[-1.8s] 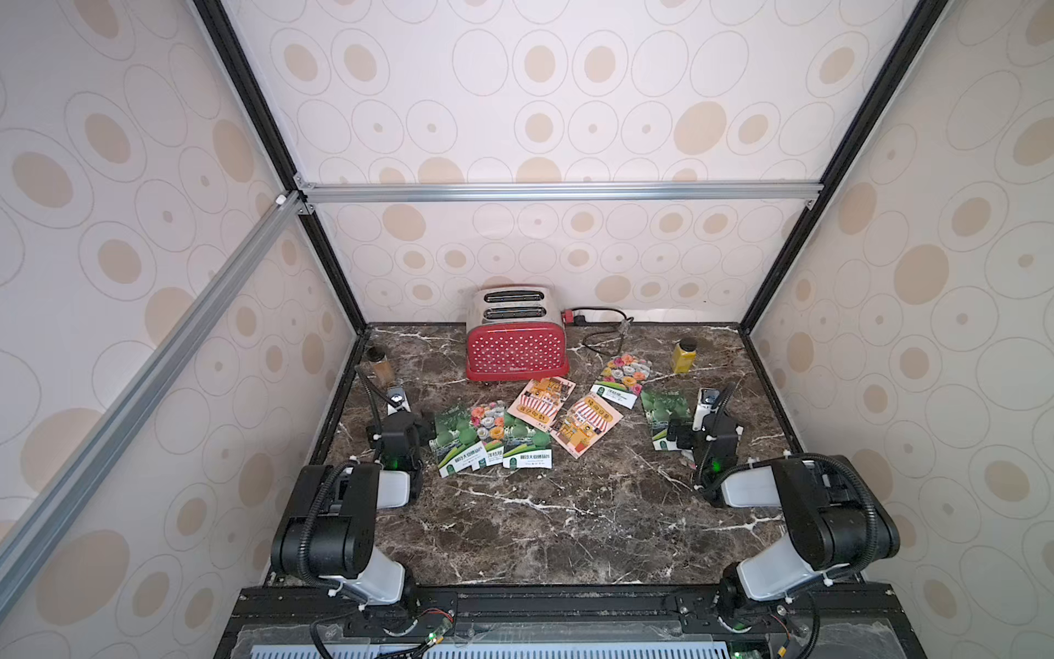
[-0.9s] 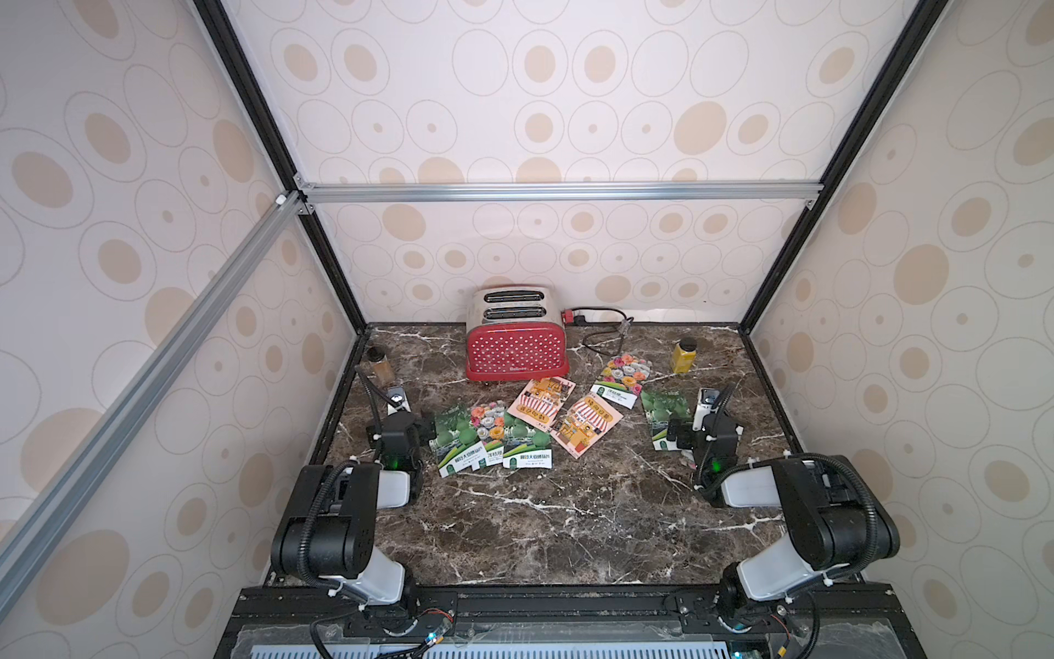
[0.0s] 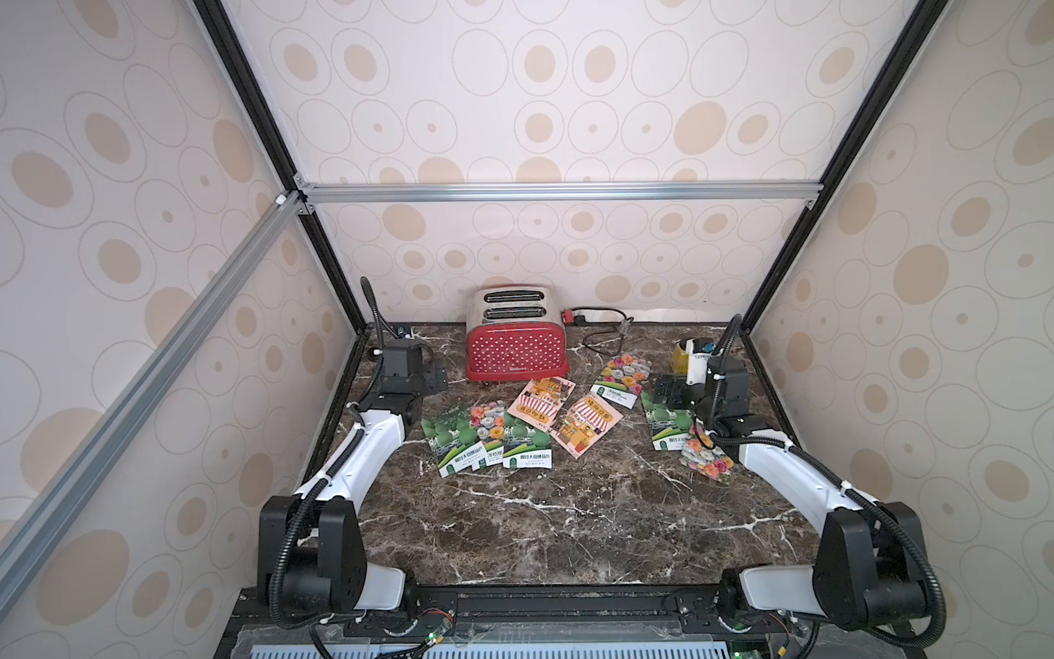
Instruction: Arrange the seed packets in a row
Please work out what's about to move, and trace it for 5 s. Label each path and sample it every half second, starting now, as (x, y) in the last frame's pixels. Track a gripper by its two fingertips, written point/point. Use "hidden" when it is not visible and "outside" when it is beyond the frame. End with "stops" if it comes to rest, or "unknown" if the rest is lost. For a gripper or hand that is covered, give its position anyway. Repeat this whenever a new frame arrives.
green seed packet: (453, 442) (453, 442) (453, 442) (453, 442) (453, 442) (453, 442) (450, 440) (448, 438) (443, 437) (410, 451) (382, 465)
robot's left gripper: (392, 372)/(436, 366) (413, 415)/(451, 396) (413, 443)/(448, 422) (415, 463)/(445, 441) (418, 462)/(443, 440) (423, 454)/(445, 434) (430, 439)/(449, 422) (431, 439)/(450, 422) (388, 420)/(414, 397) (383, 449)/(413, 426) (371, 455)/(397, 428)
robot's right gripper: (650, 376)/(688, 378) (562, 391)/(586, 391) (508, 413)/(529, 411) (484, 424)/(503, 421) (474, 429)/(492, 427) (466, 434)/(482, 431) (463, 443)/(473, 442) (464, 439)/(464, 439) (457, 439)/(457, 439) (430, 450)/(430, 450) (385, 483)/(386, 483)

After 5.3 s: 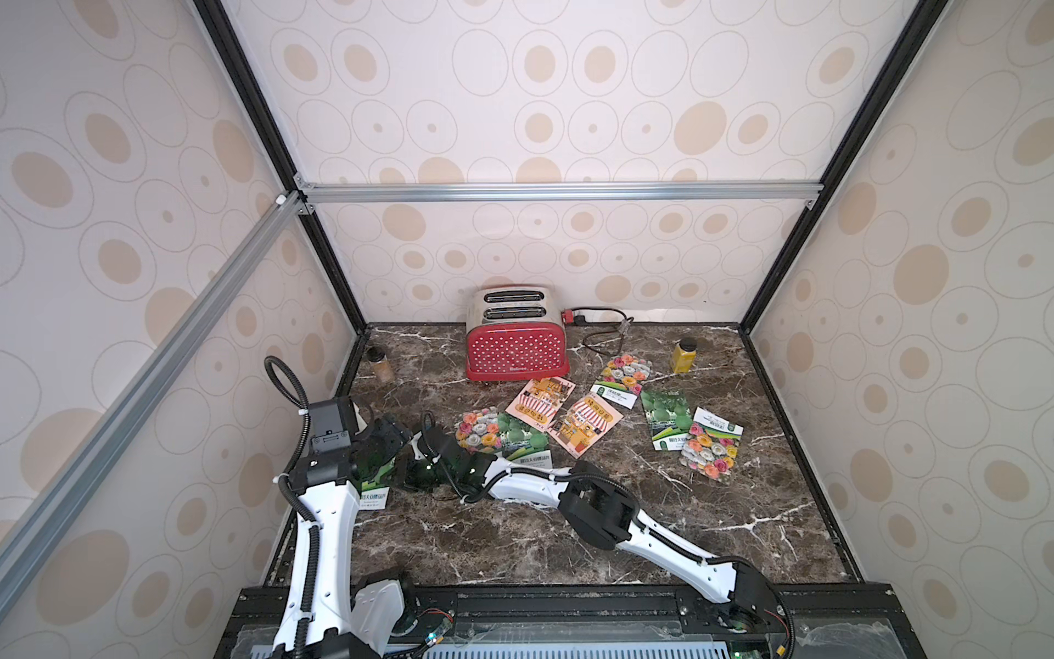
robot's left gripper: (383, 452)/(408, 427) (389, 454)/(414, 430) (390, 456)/(414, 431) (389, 456)/(414, 431) (388, 452)/(413, 427) (388, 452)/(413, 427) (387, 447)/(412, 422) (394, 448)/(419, 424) (458, 449)/(484, 435) (484, 434)/(509, 423) (489, 436)/(512, 427)
robot's right gripper: (379, 480)/(380, 480) (380, 483)/(380, 483) (379, 486)/(379, 487) (376, 485)/(379, 486) (372, 486)/(383, 489) (377, 480)/(390, 482) (383, 479)/(401, 479) (438, 476)/(457, 472) (529, 448)/(547, 446) (546, 450)/(562, 450) (545, 448)/(560, 449)

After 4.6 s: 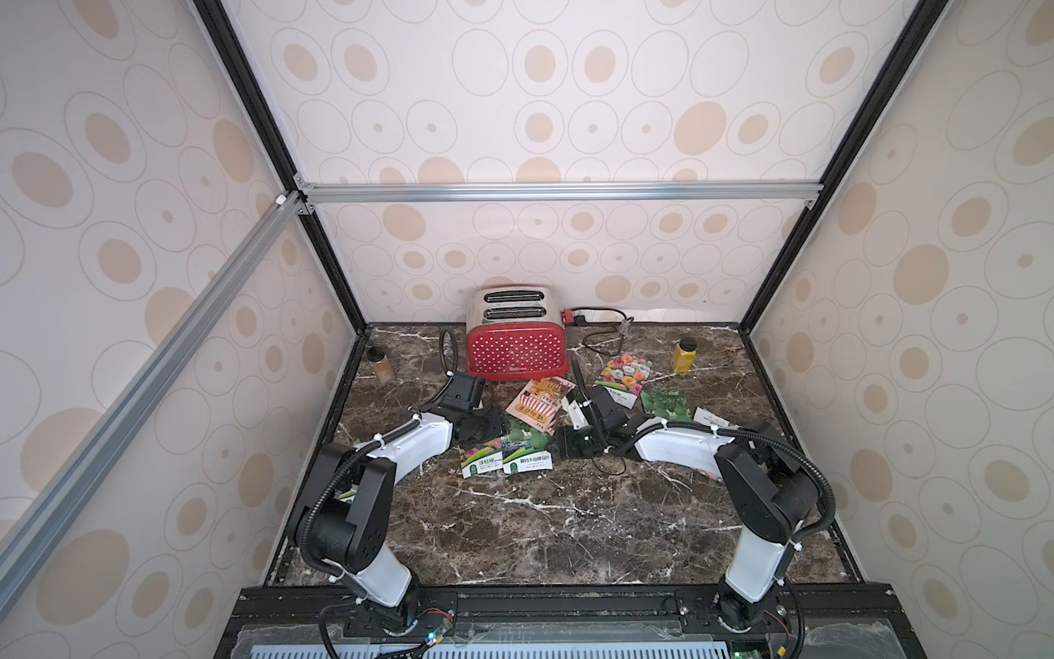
green seed packet: (524, 440) (525, 439) (525, 437) (523, 435) (519, 432) (511, 427) (515, 428) (523, 425) (537, 436) (525, 441) (467, 463)
robot's left gripper: (485, 435)/(510, 425) (489, 439)/(512, 429) (502, 431)/(523, 423) (506, 430)/(524, 423) (506, 429)/(524, 422) (507, 428)/(523, 422) (507, 428)/(523, 422) (503, 428)/(524, 420) (497, 409)/(523, 401) (461, 398)/(488, 386) (419, 412)/(448, 396)
robot's right gripper: (547, 447)/(562, 447) (544, 448)/(559, 449) (538, 444)/(552, 445) (537, 441)/(546, 442) (540, 439)/(540, 439) (529, 424)/(532, 426) (529, 429)/(533, 430) (535, 433)/(535, 433) (548, 435)/(548, 435) (546, 443)/(546, 443) (473, 453)/(473, 453)

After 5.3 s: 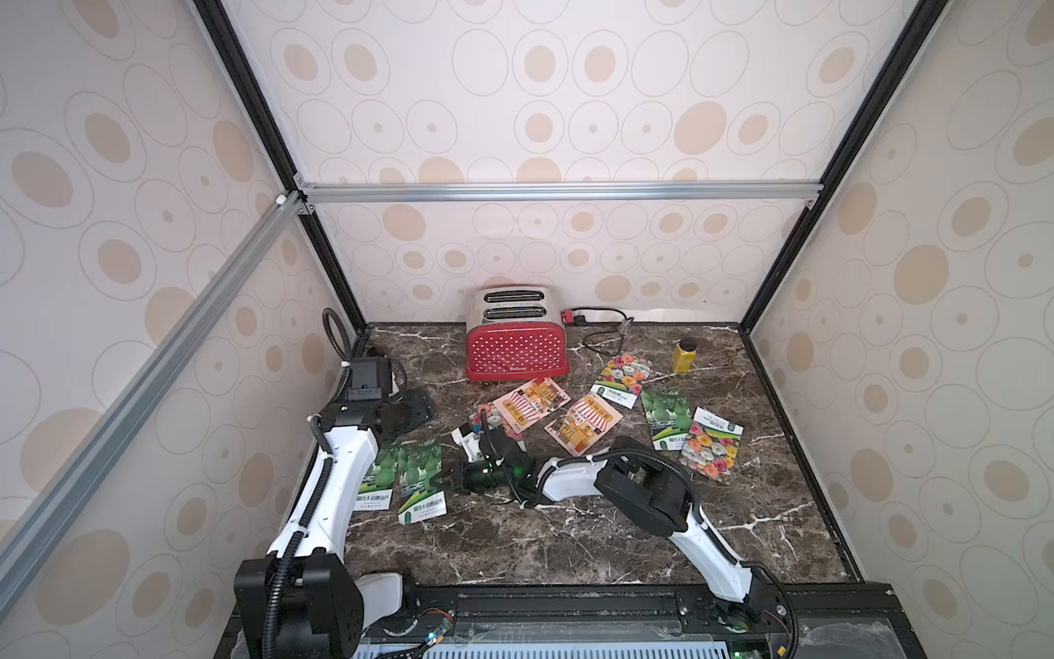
robot's left gripper: (404, 423)/(434, 405) (405, 426)/(435, 409) (404, 427)/(435, 409) (406, 430)/(436, 412) (408, 433)/(438, 416) (409, 433)/(438, 415) (409, 435)/(439, 417) (497, 405)/(526, 399) (600, 394)/(626, 394) (633, 407)/(658, 408) (642, 414)/(667, 415)
robot's right gripper: (431, 481)/(431, 481) (436, 481)/(436, 481) (436, 480)/(436, 480) (434, 478)/(439, 480) (433, 473)/(446, 476) (432, 476)/(453, 477) (454, 479)/(478, 476) (607, 405)/(630, 411) (661, 410)/(683, 420) (682, 393)/(703, 403) (676, 397)/(697, 406)

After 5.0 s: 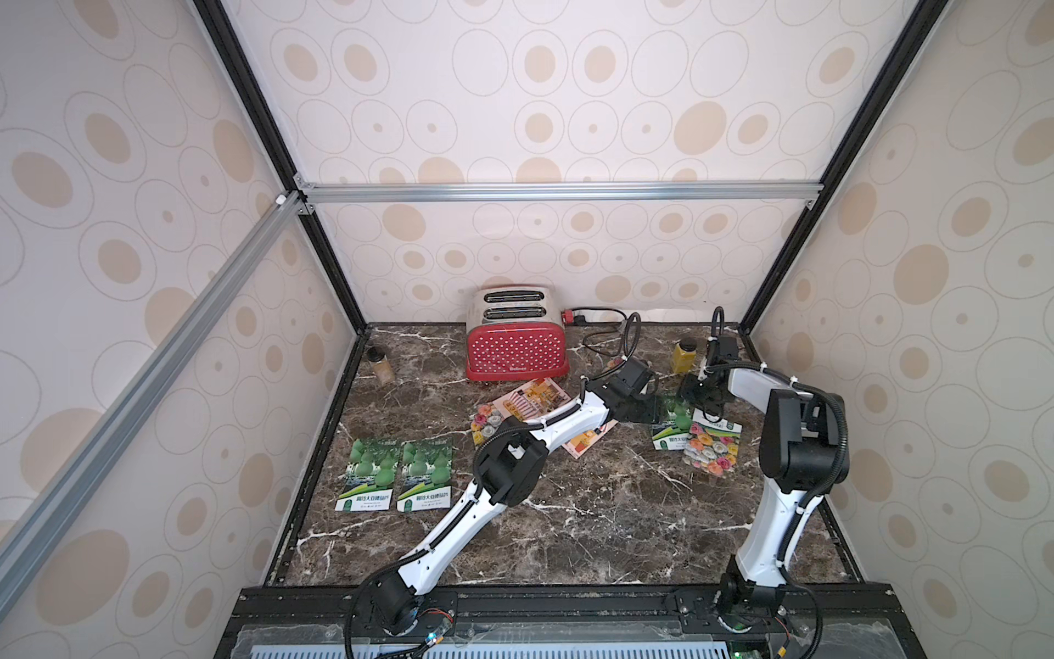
green seed packet: (672, 422) (674, 422) (672, 418) (664, 407) (593, 450) (581, 453) (570, 456) (564, 459) (564, 466) (544, 474) (517, 478)
orange striped seed packet: (530, 404) (530, 404) (530, 404) (530, 404) (530, 404) (532, 404) (534, 404) (549, 403) (566, 402) stops
robot's left gripper: (642, 414)/(667, 415) (649, 418)/(672, 419) (648, 415)/(670, 415) (627, 403)/(653, 405) (509, 408)/(535, 404) (471, 430)/(494, 423) (472, 442)/(493, 436) (507, 421)/(527, 416) (544, 425)/(565, 421) (484, 421)/(509, 413) (446, 428)/(473, 416)
robot's right gripper: (676, 397)/(697, 406) (673, 402)/(688, 408) (683, 411)/(683, 411) (678, 390)/(679, 391) (605, 427)/(606, 427) (577, 431)/(577, 431) (575, 433)/(575, 433) (578, 433)/(578, 433) (579, 442)/(579, 442) (560, 455)/(561, 455) (519, 444)/(520, 445)

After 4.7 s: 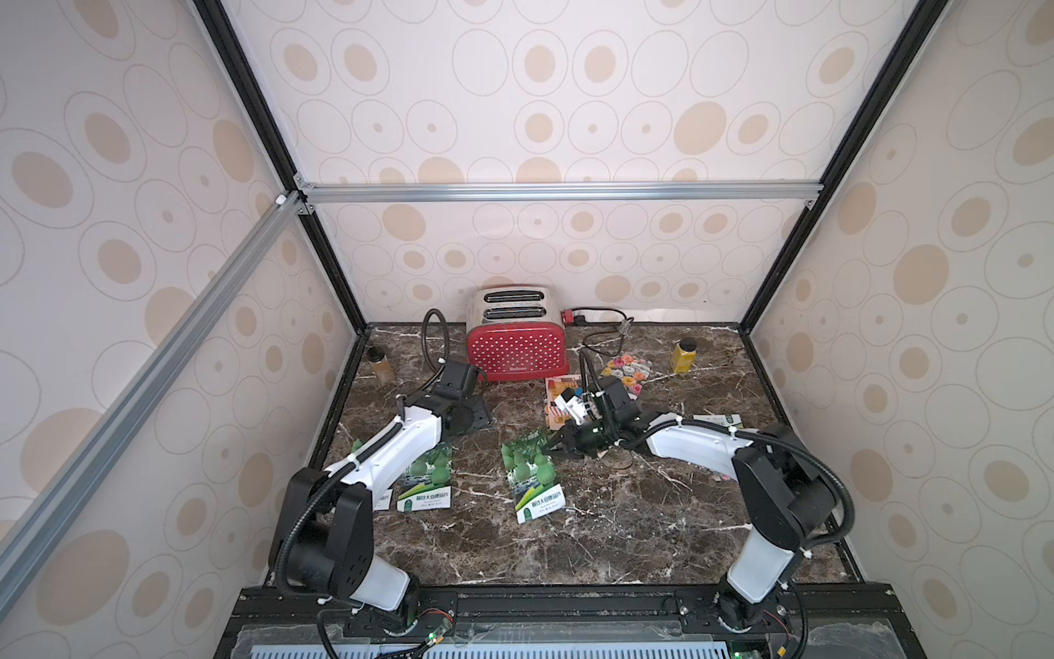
green seed packet: (532, 478) (506, 478) (485, 475) stops
robot's left gripper: (459, 426)/(485, 415) (446, 436)/(473, 424) (445, 440)/(473, 427) (445, 441)/(473, 428) (447, 441)/(474, 428) (447, 442)/(475, 429) (473, 420)/(500, 411) (547, 400)/(573, 399) (623, 402)/(649, 406) (645, 421)/(672, 427) (648, 428)/(674, 434)
robot's right gripper: (543, 451)/(543, 451) (509, 449)/(509, 449) (503, 457)/(503, 457) (497, 452)/(498, 452) (493, 450)/(499, 452) (497, 450)/(509, 454) (535, 434)/(553, 435) (650, 429)/(667, 440) (706, 440)/(724, 457) (731, 453)/(756, 476) (730, 462)/(756, 485)

